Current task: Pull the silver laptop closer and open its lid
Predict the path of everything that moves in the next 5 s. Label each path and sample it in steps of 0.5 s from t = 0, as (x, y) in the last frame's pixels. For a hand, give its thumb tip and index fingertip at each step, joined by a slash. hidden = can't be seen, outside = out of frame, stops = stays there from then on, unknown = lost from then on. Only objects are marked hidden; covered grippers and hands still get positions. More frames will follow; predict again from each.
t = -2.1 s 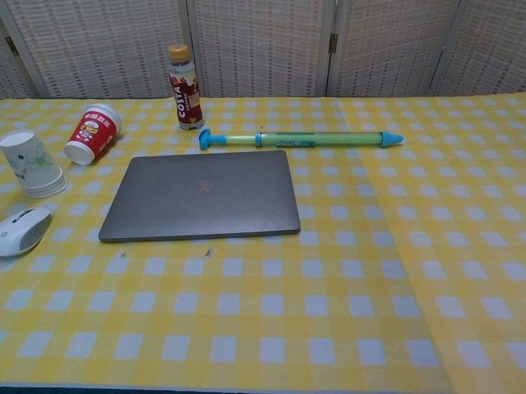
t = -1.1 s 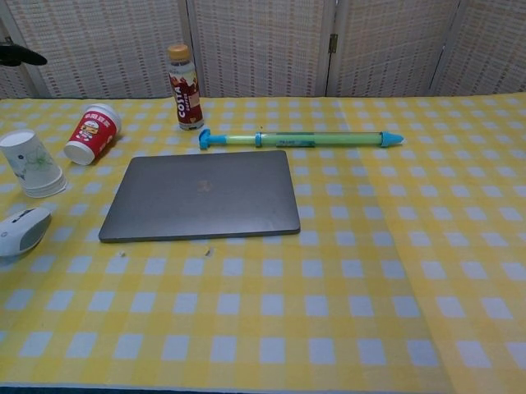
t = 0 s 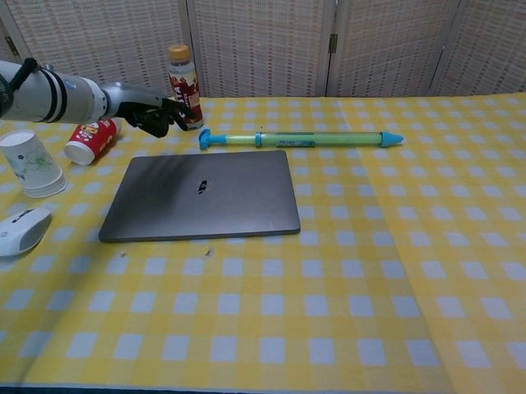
silver laptop: (204, 195) (204, 195) (205, 198) (205, 200) (206, 201) (209, 214) (213, 236) (216, 257) (216, 257) (216, 257) (219, 262)
left robot hand: (165, 114)/(196, 117) (182, 133)/(209, 139) (193, 140)/(220, 144) (195, 141)/(224, 144) (184, 138)/(212, 139) (185, 148)/(214, 148) (186, 158)/(220, 157) (182, 168)/(221, 168) (192, 150)/(233, 147) (216, 168)/(251, 166) (228, 179)/(264, 175)

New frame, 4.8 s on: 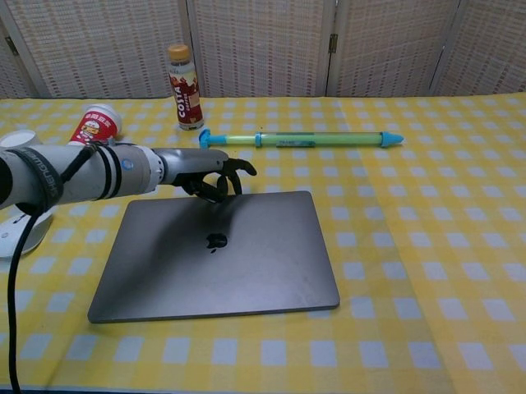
silver laptop: (216, 257) (223, 269) (223, 269) (223, 269) (223, 269) (223, 269) (223, 269) (223, 269) (225, 265) (226, 256) (227, 239)
left robot hand: (222, 177)/(256, 174) (238, 181)/(276, 176) (202, 154)/(232, 103) (115, 180)/(159, 91) (125, 270)/(192, 186) (159, 331)/(237, 252) (190, 336)/(262, 262) (200, 336)/(269, 264) (208, 327)/(271, 263) (210, 303)/(266, 248) (203, 244)/(255, 189)

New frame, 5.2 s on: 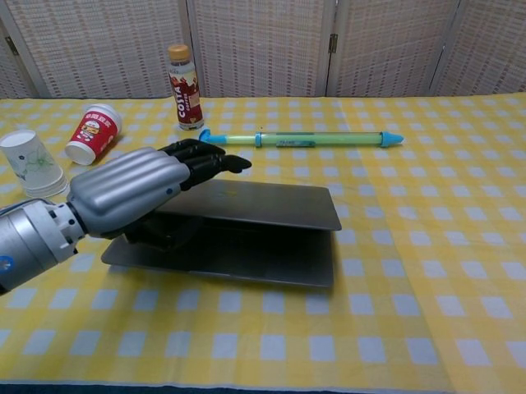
silver laptop: (228, 232) (228, 228) (229, 227) (231, 227) (231, 225) (233, 202) (233, 179) (234, 170) (235, 166) stops
left robot hand: (200, 221)/(251, 165) (200, 195)/(248, 136) (205, 187)/(253, 129) (210, 184)/(256, 127) (210, 176)/(255, 121) (209, 129)/(245, 72) (211, 88)/(239, 35) (216, 74)/(238, 21) (218, 66)/(235, 14) (219, 68)/(232, 17) (184, 65)/(202, 14)
right robot hand: outside (524, 283)/(452, 226) (408, 322)/(331, 279) (367, 305)/(307, 268) (342, 314)/(286, 280) (343, 318)/(287, 284) (334, 317)/(280, 283) (329, 312)/(276, 279) (328, 311)/(275, 278) (326, 312)/(274, 279) (368, 277)/(312, 241)

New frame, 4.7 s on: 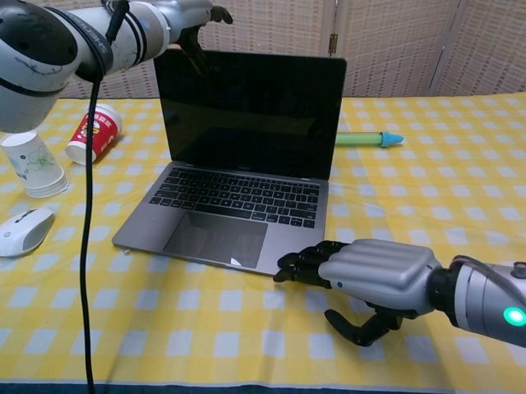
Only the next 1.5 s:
left robot hand: (219, 71)/(232, 21) (161, 61)/(183, 9) (114, 54)/(144, 0) outside
right robot hand: (325, 312)/(274, 279) (397, 254)/(338, 216) (454, 208)/(390, 165) outside

